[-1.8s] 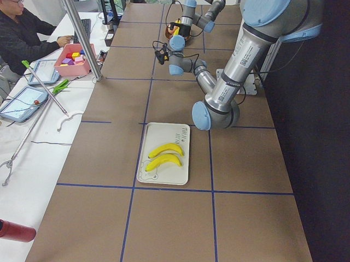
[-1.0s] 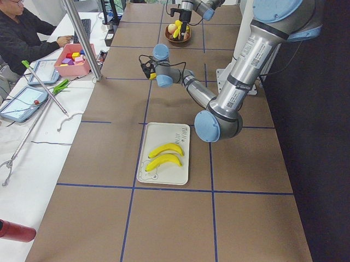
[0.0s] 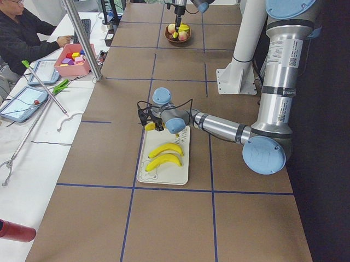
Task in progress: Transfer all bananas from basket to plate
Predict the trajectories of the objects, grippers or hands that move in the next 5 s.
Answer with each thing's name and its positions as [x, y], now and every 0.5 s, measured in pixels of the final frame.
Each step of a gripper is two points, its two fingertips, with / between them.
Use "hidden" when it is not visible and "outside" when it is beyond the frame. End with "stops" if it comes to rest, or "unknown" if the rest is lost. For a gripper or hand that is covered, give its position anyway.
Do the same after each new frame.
yellow banana: [161, 127] [164, 137] stops
robot's left gripper: [157, 129]/[155, 125] [157, 140]/[153, 129] [157, 140]/[153, 126] [157, 140]/[153, 126] [157, 140]/[153, 126] [157, 139]/[153, 125] [157, 138]/[153, 125] stops
robot's right gripper: [176, 32]/[175, 29] [176, 32]/[176, 29] [175, 29]/[172, 25] [174, 26]/[169, 24] [177, 27]/[172, 26] [179, 29]/[174, 28] [180, 29]/[175, 29] stops

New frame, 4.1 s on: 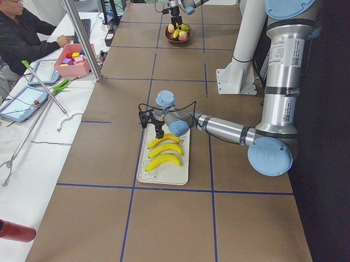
yellow banana: [177, 32] [177, 32] [177, 32] [177, 32] [177, 30] [175, 25] [171, 29] [168, 37] [167, 45] [173, 53] [175, 54]
robot's left gripper: [157, 137]/[153, 123] [158, 136]/[154, 123] [158, 136]/[154, 122] [158, 136]/[154, 122] [158, 134]/[154, 121] [159, 132]/[155, 119] [159, 126]/[155, 113] [155, 105]/[150, 91] [163, 85]/[159, 71] [169, 70]/[164, 56] [171, 64]/[166, 51]
robot's right gripper: [180, 29]/[176, 30] [180, 30]/[176, 30] [181, 30]/[176, 31] [181, 32]/[177, 32] [181, 31]/[178, 32] [178, 28]/[176, 28] [172, 23]/[171, 23] [166, 32]/[166, 32] [172, 49]/[171, 49] [177, 55]/[176, 55] [178, 57]/[177, 57]

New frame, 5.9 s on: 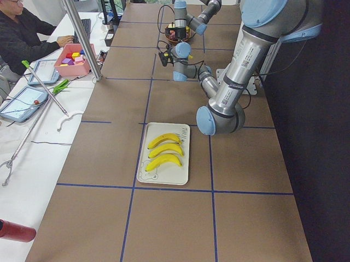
yellow banana: [179, 55] [179, 55] [177, 60] [172, 68] [168, 83] [167, 113] [164, 126] [162, 135] [164, 135] stops
robot's left gripper: [171, 62]/[167, 51] [171, 60]/[169, 54] [170, 60]/[168, 54] [164, 65]/[162, 59] [159, 87]/[157, 82] [160, 118]/[159, 111] [156, 131]/[154, 124] [157, 142]/[155, 135] [160, 150]/[156, 134] [152, 154]/[148, 138] [137, 179]/[138, 160]
robot's right gripper: [181, 58]/[180, 58] [181, 58]/[180, 58] [181, 55]/[179, 56] [183, 50]/[180, 51] [179, 41]/[177, 42] [172, 37]/[172, 37] [170, 36]/[170, 36] [168, 35]/[168, 33] [164, 29]/[163, 26] [161, 18]/[159, 14] [162, 7]/[160, 3]

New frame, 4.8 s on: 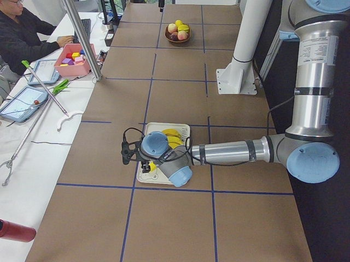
robot's left gripper: [142, 167]/[141, 149] [133, 196]/[136, 176] [142, 197]/[145, 176] [149, 192]/[151, 171] [150, 189]/[152, 168] [150, 189]/[152, 168] [150, 189]/[152, 168] [150, 189]/[152, 169] [151, 191]/[153, 170] stops
robot's right gripper: [161, 11]/[159, 7] [163, 3]/outside [165, 2]/outside [166, 4]/outside [169, 1]/outside [173, 1]/outside stops

